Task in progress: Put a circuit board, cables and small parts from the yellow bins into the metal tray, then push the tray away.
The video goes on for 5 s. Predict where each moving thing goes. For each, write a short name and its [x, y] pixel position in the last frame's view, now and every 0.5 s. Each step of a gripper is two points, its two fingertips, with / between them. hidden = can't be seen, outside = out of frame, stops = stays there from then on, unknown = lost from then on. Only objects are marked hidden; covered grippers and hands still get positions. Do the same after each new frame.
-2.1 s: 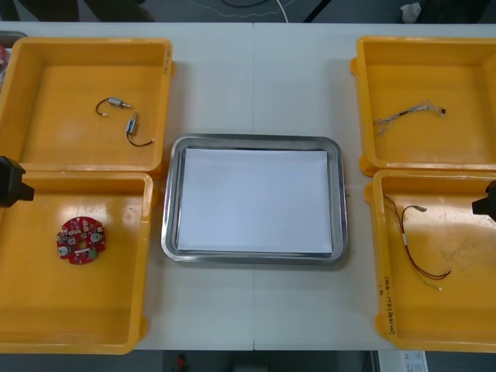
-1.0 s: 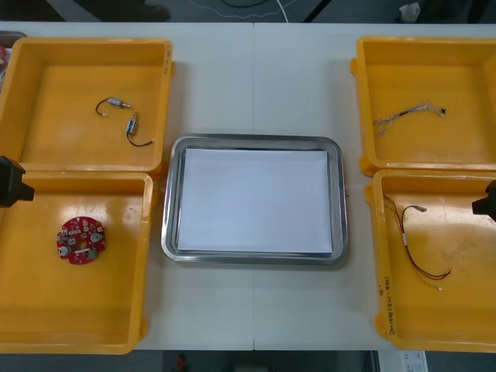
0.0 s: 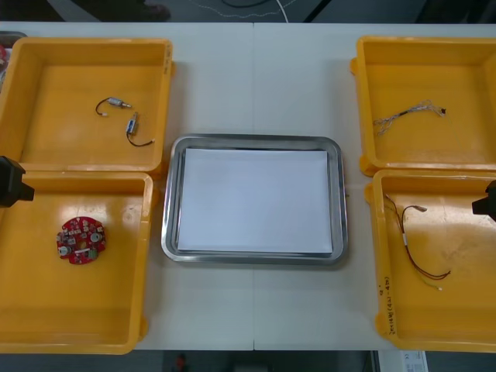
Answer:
robot's left gripper: [29, 197]/outside [29, 197]/outside [29, 197]/outside [29, 197]/outside [25, 212]/outside [42, 218]/[13, 221] [64, 238]/[38, 240] [71, 242]/[46, 244] [79, 251]/[54, 252] [70, 252]/[62, 253] [60, 257]/[52, 257]
robot's right gripper: [473, 210]/outside [473, 210]/outside [473, 210]/outside [473, 210]/outside [482, 203]/outside [449, 211]/[478, 210] [429, 257]/[457, 256] [421, 243]/[448, 242] [402, 244]/[427, 243] [397, 248]/[421, 247] [410, 249]/[410, 249]

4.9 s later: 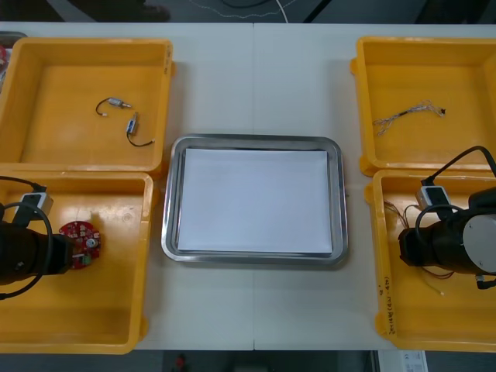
red circuit board: [76, 245] [64, 236] [84, 211] [158, 210] [208, 219] [216, 223] [212, 221] stops
red, black and yellow cable: [417, 245] [425, 245] [459, 217] [484, 198] [491, 197] [487, 197] [473, 199] [471, 200] [464, 199] [437, 196] [375, 202]
robot's left gripper: [65, 257]/[57, 258] [47, 248]/[38, 248] [68, 222]/[60, 221] [138, 217]/[131, 213] [190, 224]/[184, 219] [203, 229]/[197, 225] [201, 226]/[193, 222] [206, 229]/[186, 217] [179, 204]/[156, 192] [163, 171]/[137, 163] [139, 146]/[112, 142]
robot's right gripper: [409, 249]/[411, 249] [422, 251]/[423, 251] [456, 225]/[456, 225] [484, 211]/[485, 211] outside [493, 209]/[494, 209] [478, 210]/[479, 210] [476, 211]/[477, 211] [476, 211]/[477, 211] [443, 202]/[444, 202] [377, 209]/[377, 208]

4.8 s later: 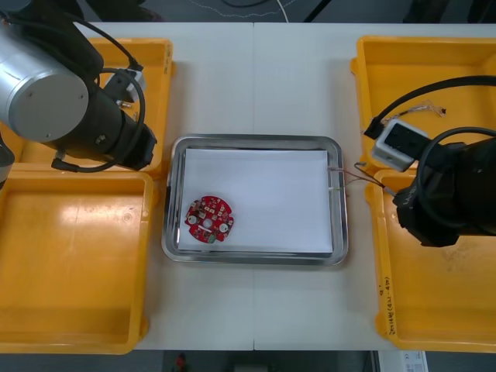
red, black and yellow cable: [387, 197] [357, 210] [335, 216] [315, 220] [295, 224] [285, 225] stops
small metal solenoid with black wire: [113, 104] [113, 104] [113, 104] [113, 104] [113, 104] [113, 104] [113, 104] [111, 104] [106, 101] [92, 87] [99, 75]
robot's left gripper: [148, 160]/[121, 154] [124, 123]/[97, 122] [108, 106]/[82, 110] [104, 89]/[82, 103] [117, 89]/[101, 105] [125, 96]/[110, 112] [126, 99]/[110, 114] [121, 108]/[115, 113] [118, 107]/[114, 111] [101, 90]/[96, 95] [111, 81]/[104, 85]
robot's right gripper: [396, 201]/[396, 201] [363, 214]/[363, 214] [338, 216]/[338, 215] [315, 216]/[315, 215] [303, 227]/[303, 226] [291, 227]/[291, 227] [291, 237]/[295, 212] [305, 224]/[310, 198] [317, 172]/[327, 146] [379, 122]/[397, 98] [428, 96]/[453, 79]

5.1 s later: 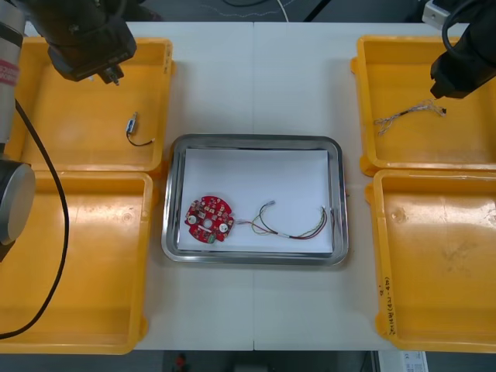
small metal solenoid with black wire: [105, 72] [158, 105] [203, 144] [199, 161] [198, 169] stops
robot's left gripper: [119, 79]/[111, 82] [172, 114]/[165, 115] [214, 154]/[206, 154] [209, 175]/[202, 175] [215, 177]/[193, 176] [219, 171]/[195, 170] [190, 144]/[163, 147] [146, 127]/[120, 123] [137, 114]/[114, 112] [136, 117]/[114, 113] [137, 123]/[116, 119]
robot's right gripper: [436, 96]/[461, 79] [437, 91]/[468, 90] [419, 84]/[445, 96] [402, 91]/[420, 109] [399, 94]/[410, 114] [398, 93]/[407, 113] [399, 99]/[407, 120] [398, 106]/[405, 125] [390, 111]/[397, 130] [386, 119]/[391, 134] [391, 127]/[391, 127]

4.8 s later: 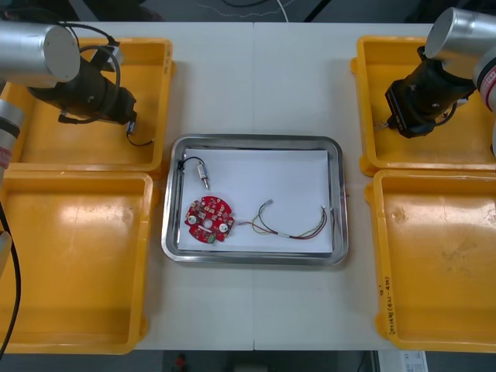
small metal solenoid with black wire: [134, 129] [134, 129] [133, 129] [133, 129] [118, 126] [91, 124] [83, 117] [93, 112] [98, 112] stops
thin grey-white wire bundle: [410, 117] [409, 93] [409, 69] [408, 45] [353, 70] [307, 106] [286, 145] [284, 168] stops
robot's left gripper: [135, 119]/[114, 116] [140, 123]/[120, 120] [143, 131]/[123, 127] [138, 127]/[132, 126] [126, 125]/[120, 124] [97, 122]/[89, 121] [82, 115]/[73, 112] [101, 112]/[92, 111] stops
robot's right gripper: [388, 128]/[388, 128] [403, 113]/[404, 113] [421, 82]/[421, 82] [396, 59]/[397, 59] [352, 80]/[353, 80] [314, 118]/[314, 118] [294, 152]/[294, 151] [292, 176]/[293, 175] [292, 187]/[296, 164] [297, 192]/[300, 168] [325, 188]/[331, 160]

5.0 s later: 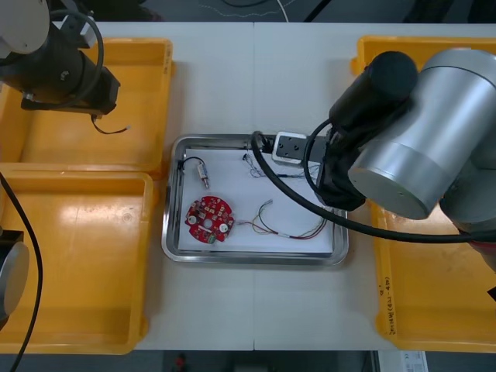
small metal solenoid with black wire: [101, 111] [156, 136] [211, 162] [216, 168] [222, 173] [227, 179] stops
robot's left gripper: [104, 110]/[95, 110] [156, 125]/[147, 125] [214, 157]/[205, 156] [228, 168]/[220, 166] [225, 170]/[218, 168] [233, 173]/[210, 168] [232, 173]/[209, 170] [214, 153]/[187, 153] [151, 152]/[124, 154] [83, 176]/[55, 183] [48, 204]/[17, 206]
robot's right gripper: [325, 188]/[331, 160] [402, 186]/[418, 160] [468, 183]/outside outside outside [494, 220]/outside [479, 226]/outside [469, 225]/outside [420, 212]/[445, 205] [365, 219]/[387, 202] [306, 236]/[318, 209]

